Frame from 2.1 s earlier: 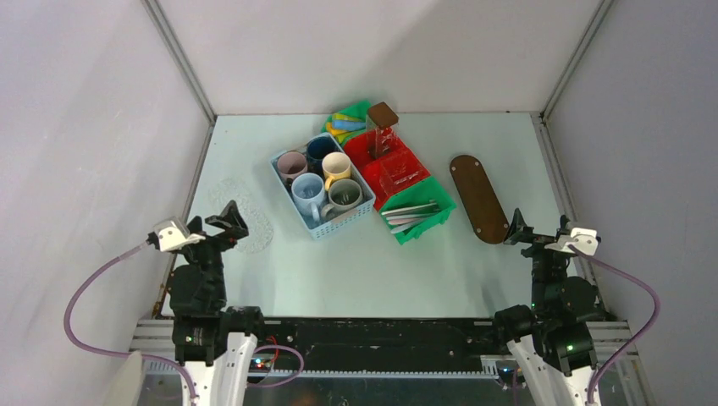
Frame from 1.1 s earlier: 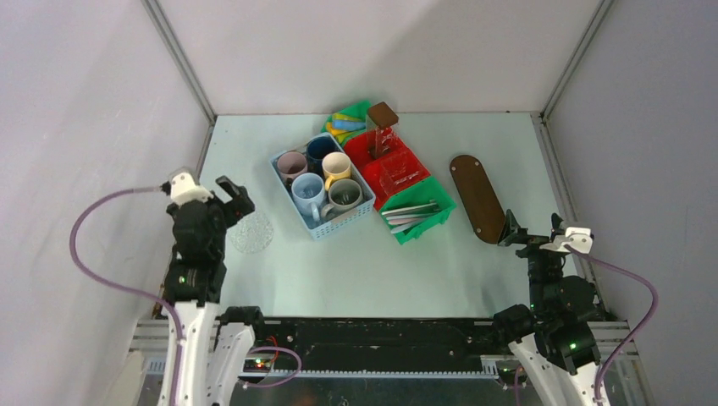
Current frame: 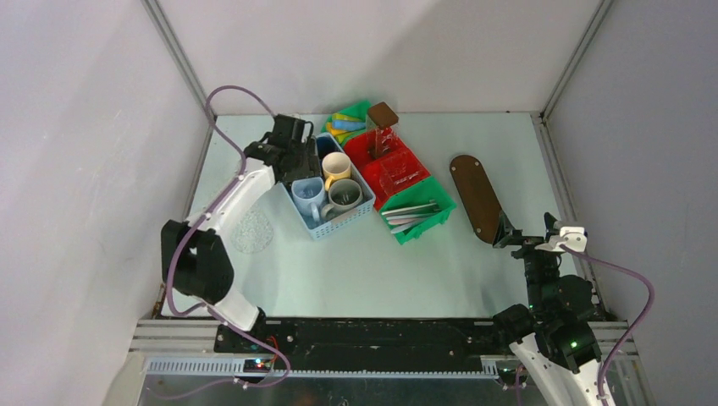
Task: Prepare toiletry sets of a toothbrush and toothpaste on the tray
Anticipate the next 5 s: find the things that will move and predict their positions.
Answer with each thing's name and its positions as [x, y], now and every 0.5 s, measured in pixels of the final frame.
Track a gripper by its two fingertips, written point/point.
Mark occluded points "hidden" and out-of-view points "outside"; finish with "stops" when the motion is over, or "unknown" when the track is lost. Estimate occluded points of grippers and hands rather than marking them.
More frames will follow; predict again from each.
light blue mug: [309, 195] [309, 195] [309, 195] [309, 195] [308, 196] [307, 197] [306, 196] [295, 190] [262, 197] [241, 220] [241, 225]
robot's left gripper: [291, 177]/[316, 173] [311, 186]/[323, 185] [315, 186]/[325, 185] [314, 183]/[326, 183] [314, 194]/[324, 196] [315, 196]/[326, 199] [323, 197]/[324, 197] [314, 175]/[315, 176] [270, 191]/[271, 191] [250, 206]/[251, 206] [256, 216]/[259, 216]

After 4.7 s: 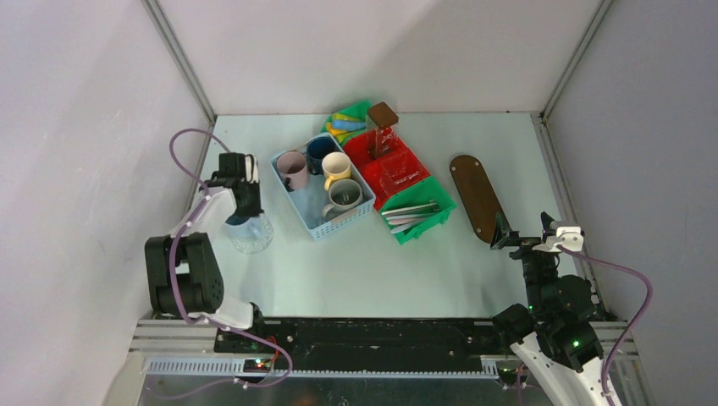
light blue mug: [241, 225] [241, 225] [240, 223] [239, 220] [239, 220] [239, 220] [234, 219] [227, 211] [222, 200] [227, 199] [228, 199]
robot's left gripper: [255, 215]/[256, 215] [247, 216]/[267, 216] [226, 195]/[252, 177] [228, 207]/[235, 183] [238, 198]/[238, 184] [240, 201]/[239, 194] [237, 200]/[237, 199] [228, 191]/[229, 190] [233, 182]/[234, 181] stops
robot's right gripper: [499, 212]/[540, 211] [497, 212]/[539, 211] [495, 213]/[537, 211] [485, 216]/[526, 210] [484, 216]/[524, 210] [483, 216]/[523, 210] [483, 216]/[523, 210] [482, 216]/[522, 210] [484, 215]/[524, 209] stops

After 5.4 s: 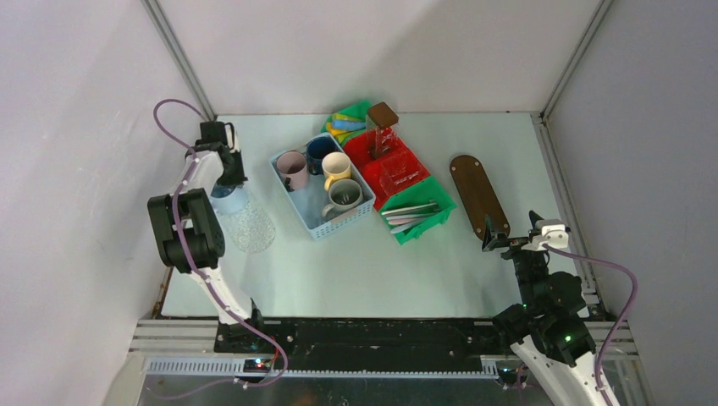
light blue mug: [228, 199] [222, 194] [220, 185] stops
robot's left gripper: [238, 186]/[239, 186] [233, 182]/[234, 182] [230, 174]/[232, 174] [230, 177]/[232, 177] [227, 174]/[232, 175] [208, 161]/[233, 161] [229, 156]/[262, 152] [298, 174]/[329, 174] [334, 183]/[358, 181] [350, 186]/[363, 184] [354, 189]/[363, 187]

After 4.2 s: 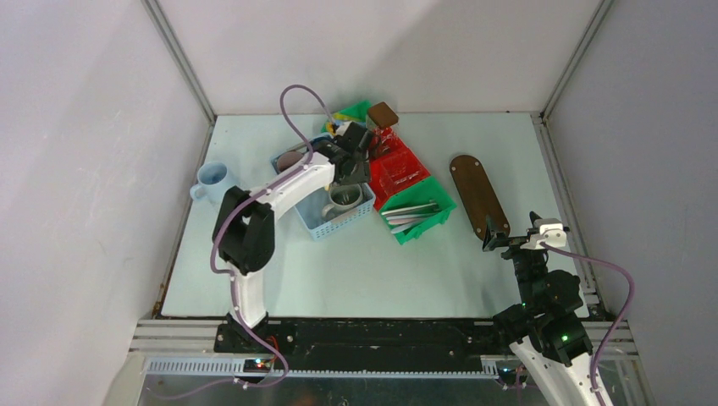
grey mug: [343, 197] [343, 198] [342, 198] [340, 200] [319, 201] [278, 206] [243, 211] [232, 213] stops
robot's left gripper: [345, 182]/[363, 179] [352, 188]/[363, 186] [356, 191]/[362, 190] [355, 193]/[357, 192] [343, 178]/[345, 178] [298, 190]/[299, 190] [251, 196]/[252, 195] [239, 197]/[240, 197] [244, 204]/[246, 204] [236, 199]/[238, 198] [241, 197]/[242, 196]

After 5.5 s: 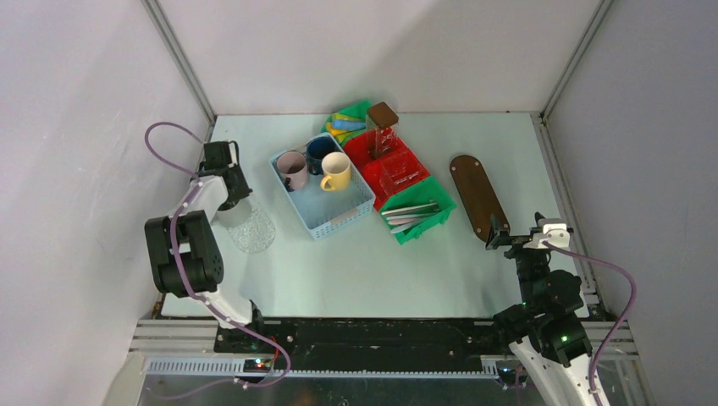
pink mug: [293, 170] [293, 170] [293, 170] [293, 170] [293, 170] [293, 171] [293, 171] [292, 164] [281, 170] [262, 194] [255, 220]
robot's left gripper: [241, 196]/[244, 195] [230, 194]/[247, 187] [241, 171]/[269, 161] [279, 153]/[303, 141] [294, 156]/[309, 146] [294, 161]/[303, 154] [299, 158]/[301, 156] [299, 148]/[299, 148] [290, 144]/[290, 144] [272, 181]/[273, 181] [271, 208]/[271, 208]

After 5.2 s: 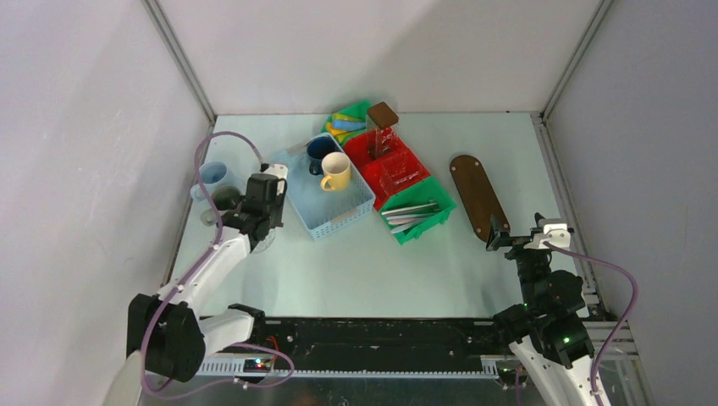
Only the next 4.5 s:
yellow mug: [337, 170] [337, 170] [337, 170] [337, 170] [337, 170] [337, 170] [337, 170] [337, 170] [341, 167] [353, 162]
dark blue mug: [321, 155] [321, 155] [321, 155] [321, 155] [321, 155] [321, 155] [321, 155] [321, 154] [326, 151] [338, 145]
light blue plastic basket: [322, 187] [322, 187] [322, 187] [322, 187] [322, 187] [322, 187] [322, 187] [322, 187] [327, 183] [342, 176]
red bin: [387, 166] [387, 166] [387, 166] [387, 166] [387, 166] [387, 166] [387, 166] [387, 166] [391, 164] [403, 156]
green bin of toothbrushes: [417, 211] [417, 211] [417, 211] [417, 211] [417, 211] [417, 211] [417, 211] [418, 211] [420, 209] [433, 200]
green bin of colourful toothpaste tubes: [350, 123] [350, 123] [350, 123] [350, 123] [350, 123] [350, 123] [350, 123] [350, 123] [355, 120] [366, 114]
clear holder with brown wooden top: [381, 131] [381, 131] [381, 131] [381, 131] [381, 131] [381, 131] [381, 131] [382, 131] [385, 128] [397, 121]
robot's left gripper: [270, 213]/[271, 213] [266, 216]/[266, 216] [262, 224]/[263, 224] [256, 225]/[258, 225] [251, 223]/[259, 223] [239, 210]/[270, 210] [259, 186]/[290, 178] [279, 196]/[306, 183] [294, 185]/[320, 172] [308, 180]/[334, 168]

